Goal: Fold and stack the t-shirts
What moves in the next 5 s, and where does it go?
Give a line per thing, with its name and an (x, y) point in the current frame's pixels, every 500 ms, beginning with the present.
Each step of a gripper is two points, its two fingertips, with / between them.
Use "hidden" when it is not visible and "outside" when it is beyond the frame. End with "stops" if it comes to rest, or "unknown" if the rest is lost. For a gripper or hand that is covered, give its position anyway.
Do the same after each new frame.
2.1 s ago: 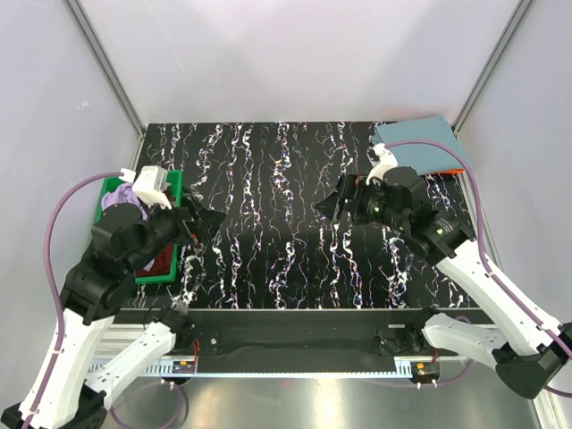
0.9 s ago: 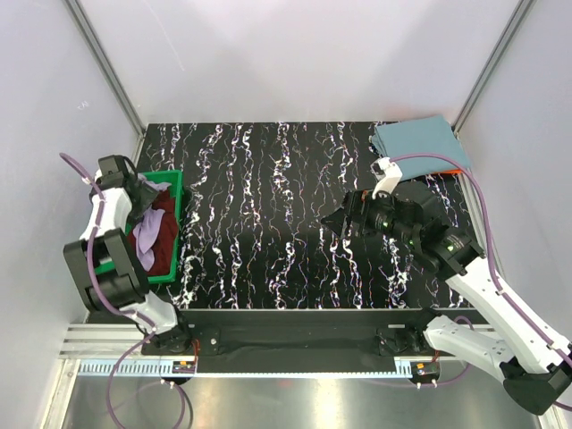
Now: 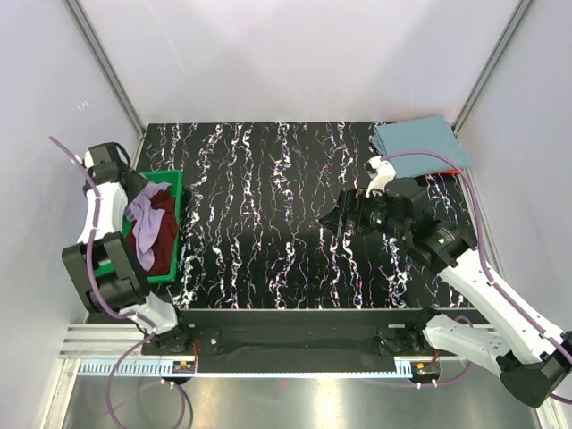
lavender t-shirt: (146, 217) (141, 210) (172, 153) (295, 241) (295, 241) (295, 241) (295, 241) (297, 240) (311, 238) (349, 252) (335, 246)
robot's left gripper: (132, 197)/(141, 187) (139, 184)/(139, 184) (171, 87)/(171, 87) (287, 230)/(295, 228) (209, 199)/(225, 189) (208, 218)/(225, 209) (207, 220)/(222, 212) (216, 214)/(216, 214) (215, 181)/(215, 181) (211, 164)/(212, 163) (214, 179)/(223, 175)
robot's right gripper: (321, 220)/(346, 215) (322, 218)/(348, 213) (322, 213)/(348, 210) (335, 199)/(364, 200) (308, 178)/(325, 179) (286, 191)/(300, 193) (283, 191)/(293, 193) (286, 193)/(293, 195) (326, 174)/(326, 174) (350, 163)/(350, 163) (288, 193)/(290, 193)

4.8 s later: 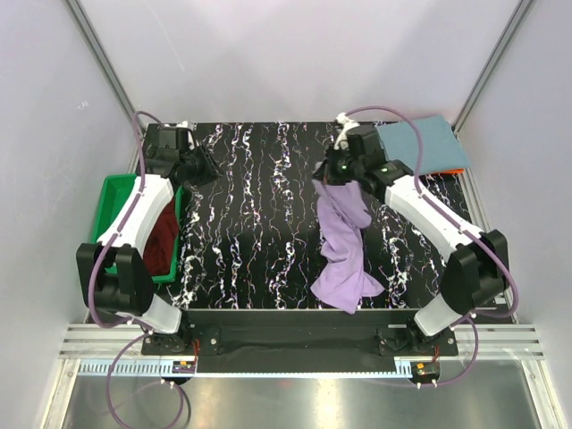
lavender t-shirt: (344, 246) (322, 248) (322, 248) (322, 248) (323, 248) stops
robot's left gripper: (217, 177)/(223, 174) (236, 208)/(250, 203) (241, 229)/(256, 222) (234, 232)/(248, 224) (234, 233)/(248, 225) (234, 233)/(248, 224) (234, 227)/(249, 219) (260, 217)/(276, 215) (269, 206)/(286, 208) (269, 201)/(287, 203) (275, 201)/(284, 202)
robot's right gripper: (314, 177)/(314, 177) (300, 204)/(310, 204) (296, 218)/(308, 215) (273, 253)/(283, 244) (272, 255)/(282, 243) (273, 255)/(277, 249) (299, 202)/(299, 202) (303, 191)/(303, 191) stops

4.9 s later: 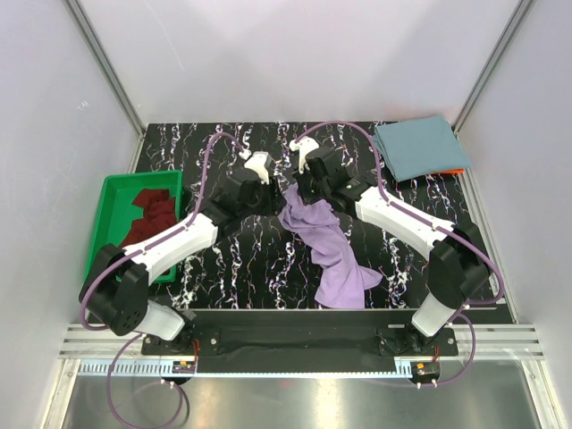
lavender t-shirt: (329, 249) (320, 237) (311, 225) (292, 211) (273, 194) (270, 193) (268, 196) (268, 195) (267, 195) (279, 186) (279, 197)
robot's left gripper: (275, 200)/(285, 201) (276, 204)/(276, 204) (239, 198)/(239, 198) (189, 205)/(189, 205) (162, 201)/(162, 201) (169, 190)/(169, 190) (190, 175)/(190, 175) (198, 173)/(198, 173) (200, 172)/(200, 172) (173, 117)/(173, 117) (168, 160)/(168, 160)
robot's right gripper: (300, 192)/(300, 192) (300, 192)/(300, 192) (316, 170)/(316, 170) (311, 105)/(311, 105) (316, 104)/(316, 104) (299, 118)/(308, 115) (330, 189)/(337, 188) (337, 239)/(347, 242) (335, 244)/(339, 246) (357, 188)/(357, 188) (367, 232)/(367, 232)

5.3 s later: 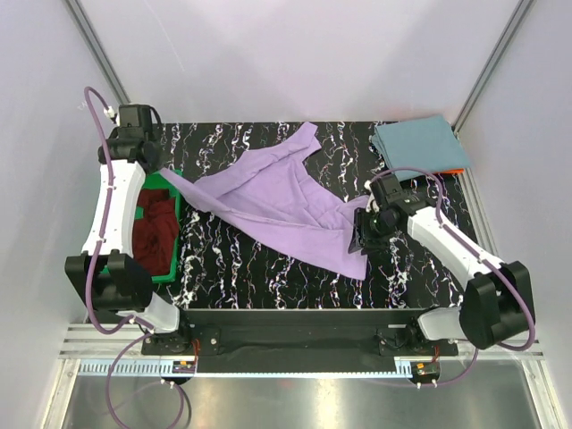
lavender t-shirt: (280, 204) (280, 204) (280, 204) (280, 204) (280, 204) (280, 204) (280, 204) (298, 155) (257, 184) (279, 228) (269, 169)
robot's left gripper: (158, 166)/(158, 166) (161, 163)/(161, 163) (165, 162)/(165, 162) (166, 161)/(166, 161) (170, 162)/(170, 162) (170, 161)/(170, 161) (172, 161)/(172, 161) (138, 101)/(138, 101) (80, 124)/(80, 124) (110, 100)/(110, 100) (132, 72)/(132, 72)
robot's right gripper: (350, 251)/(361, 252) (352, 234)/(364, 236) (352, 226)/(364, 230) (352, 234)/(364, 237) (352, 232)/(361, 235) (354, 233)/(362, 235) (360, 236)/(360, 236) (390, 112)/(390, 112) (466, 137)/(466, 137) (426, 121)/(426, 121) (388, 70)/(388, 70)

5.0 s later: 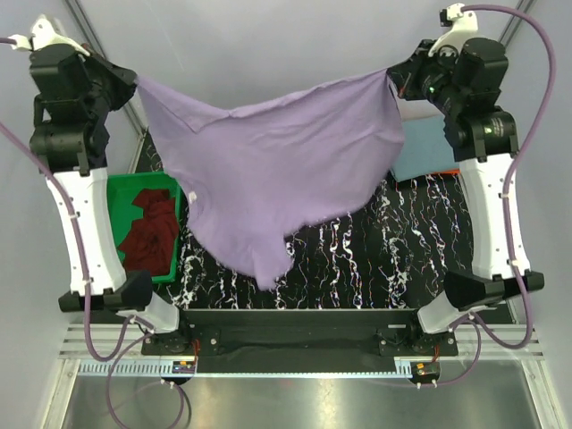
lavender t-shirt: (268, 165) (255, 154) (265, 208) (272, 245) (283, 232) (289, 218) (288, 218) (288, 227) (288, 233) stops
robot's left gripper: (129, 70)/(129, 70) (47, 110)/(47, 110) (24, 162)/(24, 162) (115, 78)/(115, 78) (192, 118)/(192, 118) (196, 101)/(196, 101) (199, 125)/(199, 125) (198, 152)/(198, 152) (205, 189)/(205, 189) (211, 207)/(211, 207) (203, 207)/(203, 207)
robot's right gripper: (391, 69)/(391, 69) (458, 123)/(458, 123) (485, 186)/(485, 186) (416, 125)/(416, 125) (383, 147)/(383, 147) (383, 124)/(383, 124) (384, 131)/(384, 131) (387, 145)/(387, 145) (390, 161)/(390, 161) (390, 176)/(390, 176) (393, 173)/(393, 173)

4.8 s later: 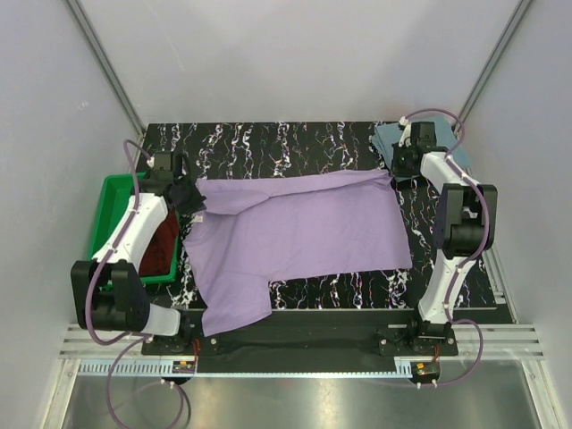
robot's left gripper: (204, 207)/(204, 207) (207, 219)/(207, 219) (208, 231)/(208, 231) (210, 237)/(210, 237) (207, 226)/(215, 223) (211, 233)/(219, 229) (206, 229)/(216, 224) (198, 210)/(210, 203) (223, 220)/(235, 216) (221, 221)/(234, 217) (239, 228)/(252, 225)
robot's right gripper: (392, 175)/(392, 175) (394, 181)/(394, 181) (394, 184)/(394, 184) (394, 186)/(397, 187) (394, 187)/(401, 189) (399, 204)/(403, 206) (407, 221)/(408, 222) (403, 222)/(404, 223) (389, 229)/(389, 229) (405, 234)/(411, 239) (398, 218)/(403, 222)

